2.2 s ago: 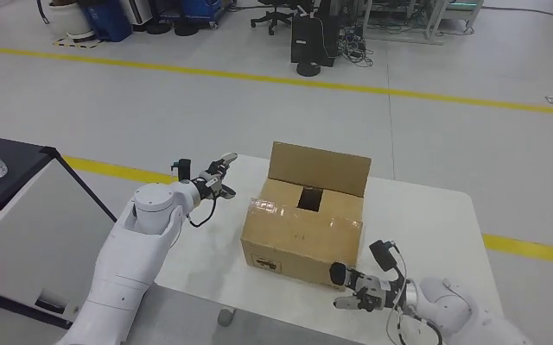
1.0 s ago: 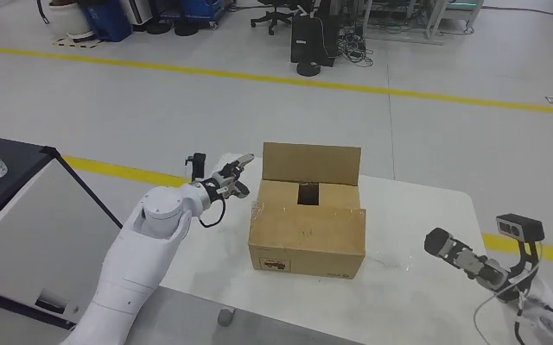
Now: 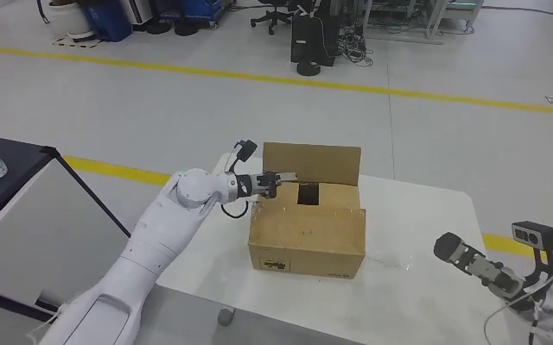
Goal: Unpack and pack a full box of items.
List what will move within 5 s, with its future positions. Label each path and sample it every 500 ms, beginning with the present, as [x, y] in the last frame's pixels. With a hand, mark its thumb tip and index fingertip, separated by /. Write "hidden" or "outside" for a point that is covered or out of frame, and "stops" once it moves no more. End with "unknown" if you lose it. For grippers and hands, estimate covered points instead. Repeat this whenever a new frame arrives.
left robot hand: [296, 176]/[273, 196] [295, 194]/[272, 213] [293, 217]/[271, 236] [292, 223]/[271, 252] [283, 204]/[264, 235] [273, 186]/[258, 218] [243, 167]/[232, 201] [207, 149]/[201, 185] [171, 130]/[170, 168] [158, 119]/[159, 154] [159, 115]/[159, 150]
right robot hand: [473, 267]/[437, 248] [473, 267]/[437, 248] [473, 267]/[437, 248] [473, 267]/[437, 248] [473, 267]/[437, 248] [473, 267]/[437, 248] [446, 254]/[419, 247] [411, 239]/[396, 244] [377, 224]/[373, 242] [331, 201]/[338, 228] [308, 190]/[323, 220]

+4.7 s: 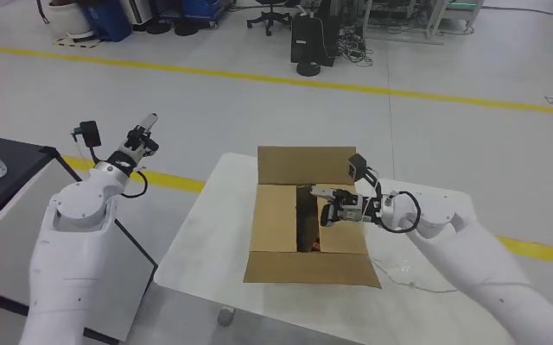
right robot hand: [311, 191]/[323, 221] [307, 190]/[322, 220] [307, 190]/[322, 220] [304, 191]/[321, 223] [290, 196]/[311, 225] [281, 196]/[305, 224] [281, 193]/[304, 221] [278, 196]/[301, 226] [258, 196]/[280, 223] [237, 197]/[260, 220] [226, 195]/[248, 216]

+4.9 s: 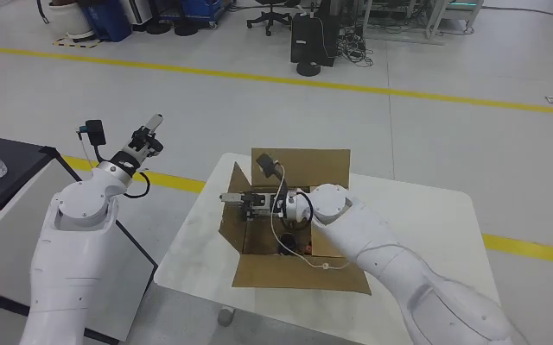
left robot hand: [161, 116]/[161, 150] [161, 116]/[161, 150] [161, 116]/[161, 150] [161, 116]/[161, 150] [161, 116]/[161, 150] [177, 121]/[174, 155] [216, 136]/[207, 166] [244, 148]/[230, 177] [254, 155]/[237, 183] [281, 159]/[257, 186] [306, 169]/[275, 195]
right robot hand: [220, 198]/[244, 218] [250, 184]/[266, 206] [279, 171]/[288, 193] [318, 169]/[318, 192] [369, 182]/[360, 208] [399, 191]/[385, 217] stops

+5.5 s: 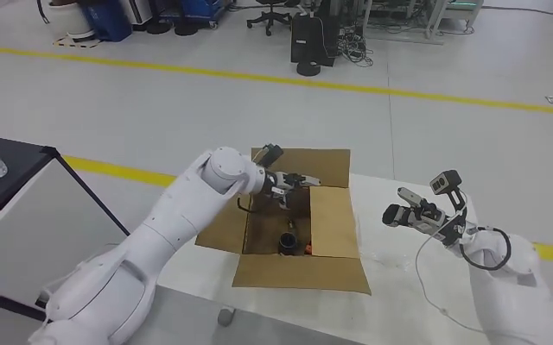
cardboard box: [294, 223] [294, 223] [294, 223] [296, 223] [307, 227] [310, 228] [312, 228] stops
black cylindrical part: [287, 244] [287, 244] [287, 244] [288, 245] [298, 248] stops
left robot hand: [320, 183]/[286, 207] [321, 190]/[287, 213] [321, 190]/[287, 213] [338, 200]/[303, 221] [361, 204]/[325, 226] [391, 208]/[350, 223] [414, 231]/[371, 237] [437, 243]/[391, 248] [430, 241]/[386, 252] [431, 218]/[389, 229] [358, 185]/[327, 197]
right robot hand: [399, 191]/[385, 217] [399, 191]/[385, 217] [399, 191]/[385, 217] [399, 191]/[385, 217] [399, 191]/[385, 217] [426, 190]/[410, 219] [445, 195]/[411, 224] [477, 195]/[431, 222] [497, 191]/[441, 216] [497, 191]/[440, 216] [478, 188]/[428, 215]

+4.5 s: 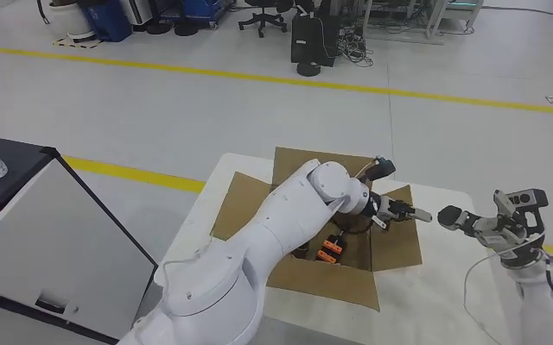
left robot hand: [431, 218]/[389, 229] [358, 185]/[327, 197] [347, 198]/[314, 200] [334, 202]/[300, 203] [337, 204]/[302, 204] [330, 212]/[296, 208] [323, 220]/[290, 212] [320, 227]/[288, 216] [319, 231]/[288, 220] [306, 235]/[283, 226] [302, 241]/[285, 233]
right robot hand: [497, 191]/[440, 216] [478, 188]/[428, 215] [455, 183]/[412, 212] [423, 182]/[399, 214] [415, 195]/[397, 225] stops

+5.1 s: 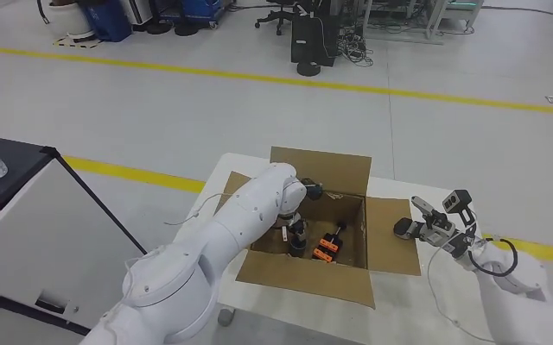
black cylindrical part: [296, 247] [296, 247] [293, 247] [300, 236] [318, 221] [324, 220] [325, 221] [323, 219] [317, 203] [295, 194] [269, 188]
left robot hand: [302, 241]/[285, 235] [300, 243]/[286, 239] [295, 245]/[288, 242] [302, 234]/[294, 233] [319, 217]/[310, 220] [326, 216]/[316, 219] [327, 216]/[316, 220] [325, 215]/[315, 218] [319, 199]/[308, 204] [296, 190]/[287, 196] [270, 184]/[263, 190]

